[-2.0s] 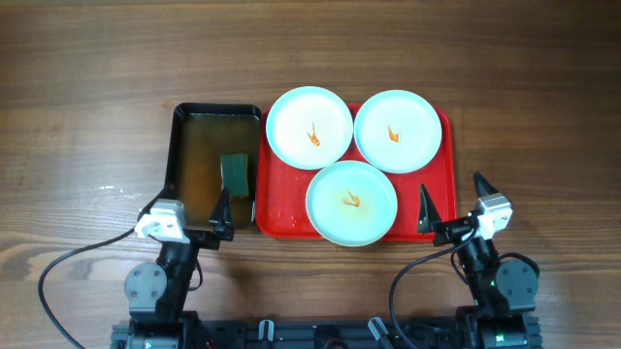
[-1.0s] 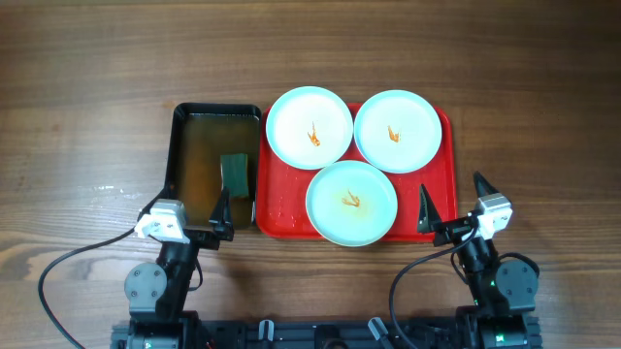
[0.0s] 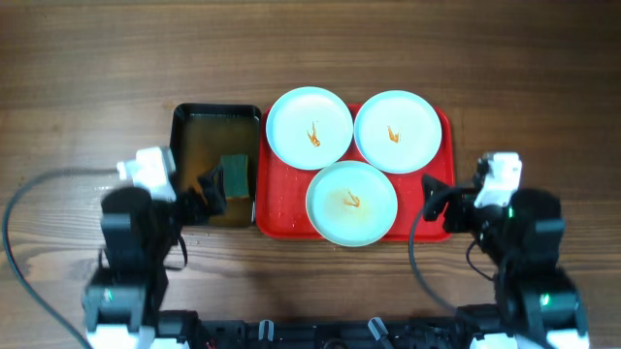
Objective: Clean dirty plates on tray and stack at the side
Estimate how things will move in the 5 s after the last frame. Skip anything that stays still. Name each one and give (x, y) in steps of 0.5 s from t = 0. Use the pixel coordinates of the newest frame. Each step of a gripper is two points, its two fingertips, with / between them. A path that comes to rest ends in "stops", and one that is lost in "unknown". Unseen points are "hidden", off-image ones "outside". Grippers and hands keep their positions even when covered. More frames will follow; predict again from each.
light blue plate: (351, 204) (351, 204) (351, 204) (351, 204) (355, 204) (354, 200) (348, 199) (343, 202) (338, 203) (338, 198) (352, 177)
green and yellow sponge: (234, 174) (233, 177) (232, 180) (231, 184) (235, 170) (269, 156) (295, 160) (302, 171) (292, 181) (228, 181) (230, 182)
robot's left gripper: (170, 174)/(219, 168) (183, 157)/(228, 145) (215, 171)/(250, 167) (234, 179)/(234, 179) (234, 158)/(234, 158) (251, 149)/(251, 149) (356, 170)/(356, 170) (340, 190)/(340, 190) (287, 164)/(287, 163) (225, 175)/(225, 175) (223, 178)/(246, 177)
robot's right gripper: (425, 175)/(473, 174) (407, 162)/(451, 162) (405, 164)/(448, 165) (405, 169)/(446, 170) (397, 197)/(408, 198) (394, 200)/(395, 200) (393, 199)/(393, 199) (388, 200)/(388, 200) (383, 198)/(397, 201) (377, 202)/(377, 202) (415, 170)/(415, 170)

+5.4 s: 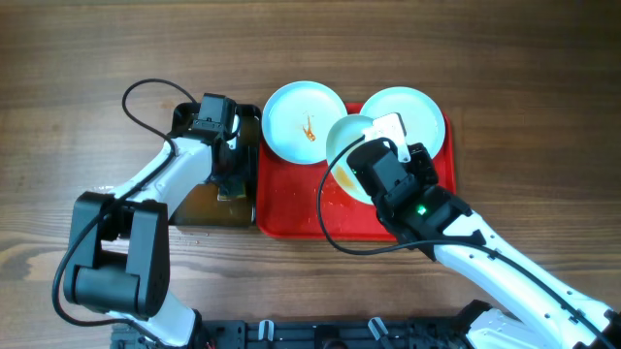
light blue plate: (363, 160) (419, 154) (476, 149) (509, 148) (508, 154) stops
light blue plate: (305, 122) (305, 122) (305, 122) (305, 122) (306, 126) (312, 143) (318, 160) (322, 175) (323, 178) (321, 187) (319, 190)
green and yellow sponge: (231, 182) (231, 182) (231, 181) (232, 181) (235, 181) (235, 180) (236, 179) (236, 175) (235, 184) (240, 163) (269, 152)
robot's left gripper: (219, 172)/(253, 170) (224, 171)/(252, 170) (226, 185)/(253, 183) (222, 174)/(255, 172) (235, 173)/(244, 172) (220, 173)/(255, 171) (220, 173)/(255, 171) (239, 165)/(247, 164) (229, 189)/(253, 185) (243, 183)/(243, 183) (264, 152)/(264, 152)
robot's right gripper: (405, 146)/(405, 146) (416, 138)/(416, 138) (505, 142)/(506, 142) (527, 170)/(534, 180) (399, 139)/(416, 143) (323, 147)/(343, 152) (350, 174)/(354, 175) (359, 191)/(368, 192) (358, 191)/(370, 192) (362, 190)/(365, 191) (362, 187)/(362, 187)

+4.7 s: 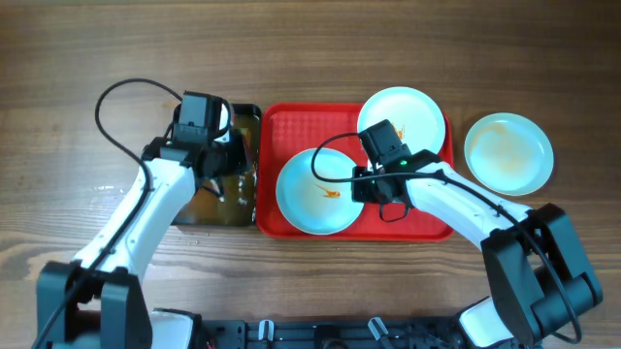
light blue plate: (320, 191) (319, 190) (319, 190) (319, 190) (319, 190) (319, 190) (319, 190) (319, 190) (351, 169) (346, 153) (379, 139)
green and yellow sponge: (243, 151) (304, 157) (318, 167) (284, 175) (250, 182) (235, 185) (233, 184) (235, 184) stops
robot's left gripper: (241, 158)/(241, 158) (305, 154)/(305, 154) (351, 189)/(351, 189) (311, 182)/(311, 182) (242, 167)/(242, 167) (229, 174)/(253, 173) (229, 182)/(254, 182) (236, 191)/(255, 190) (222, 191)/(255, 190) stops
robot's right gripper: (363, 189)/(363, 189) (362, 187)/(362, 187) (363, 188)/(363, 188) (363, 188)/(363, 188) (363, 189)/(363, 189) (363, 189)/(363, 189) (363, 189)/(363, 189) (363, 188)/(363, 188) (393, 157)/(393, 157) (376, 133)/(377, 133) (418, 128)/(419, 128)

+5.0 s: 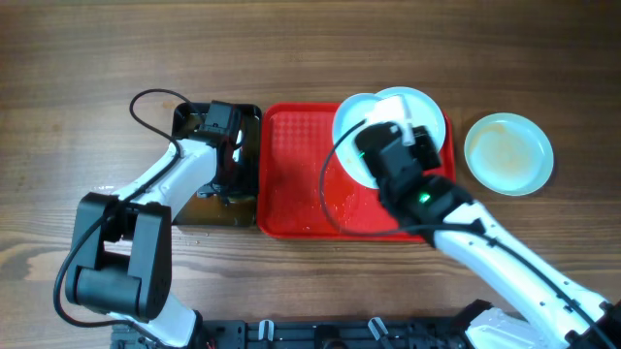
light blue plate: (375, 141) (461, 142) (511, 151) stops
light blue plate: (401, 128) (401, 128) (401, 128) (401, 128) (345, 166) (333, 175) stops
green and yellow sponge: (239, 184) (239, 184) (239, 184) (239, 184) (239, 184) (241, 181) (245, 166) (237, 121) (257, 116) (310, 154) (328, 176)
robot's left gripper: (222, 189)/(255, 189) (222, 189)/(255, 188) (222, 189)/(255, 188) (222, 189)/(255, 188) (221, 187)/(256, 186) (249, 177)/(249, 177) (249, 154)/(249, 154) (230, 99)/(230, 99) (226, 101)/(226, 101) (335, 162)/(336, 162) (340, 176)/(341, 176)
robot's right gripper: (410, 127)/(411, 127) (529, 157)/(529, 158) (499, 131)/(517, 151) (415, 154)/(431, 164) (380, 179)/(380, 179) (373, 182)/(373, 182) stops

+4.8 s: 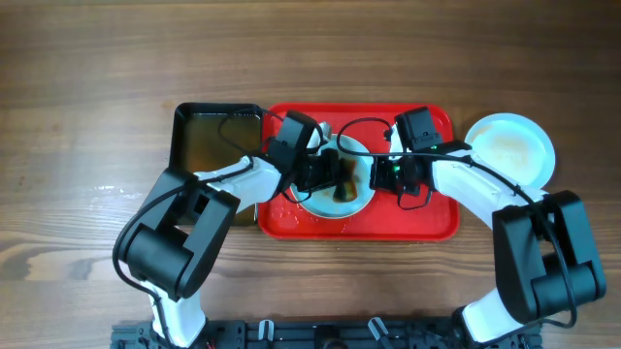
light blue plate: (332, 175) (332, 175) (332, 175) (332, 175) (331, 175) (369, 159) (403, 134) (422, 122) (480, 142) (514, 155) (511, 154)
green and yellow sponge: (344, 180) (296, 168) (260, 178) (240, 190) (241, 196) (240, 191) (240, 189) (240, 189) (240, 189) (242, 188) (246, 186)
robot's left gripper: (348, 176)/(348, 176) (302, 164)/(302, 164) (241, 176)/(249, 175) (245, 166)/(245, 166) (245, 193)/(246, 193) (234, 189)/(257, 186) (234, 188)/(257, 185) (234, 188)/(257, 185) (234, 188)/(257, 185) (222, 188)/(260, 183) (208, 204)/(255, 191)
robot's right gripper: (373, 182)/(373, 182) (370, 182)/(374, 183) (365, 179)/(375, 181) (371, 181)/(372, 181) (371, 181)/(372, 181) (416, 149)/(416, 149) (447, 130)/(447, 130) (449, 120)/(449, 120) (540, 170)/(540, 170) (503, 138)/(531, 164) (400, 180)/(445, 176)

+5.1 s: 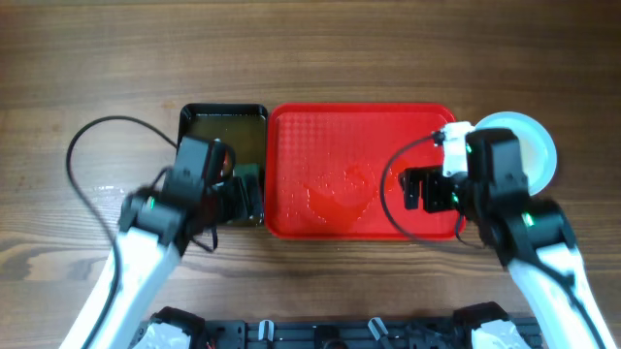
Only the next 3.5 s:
robot's left gripper: (210, 203)/(259, 194) (201, 204)/(254, 202) (201, 204)/(254, 202) (201, 205)/(254, 203) (201, 205)/(254, 203) (194, 205)/(246, 201) (171, 178)/(223, 183) (180, 181)/(232, 191)
robot's right gripper: (402, 176)/(450, 170) (413, 175)/(465, 169) (442, 174)/(502, 167) (431, 177)/(487, 166) (410, 190)/(461, 175) stops

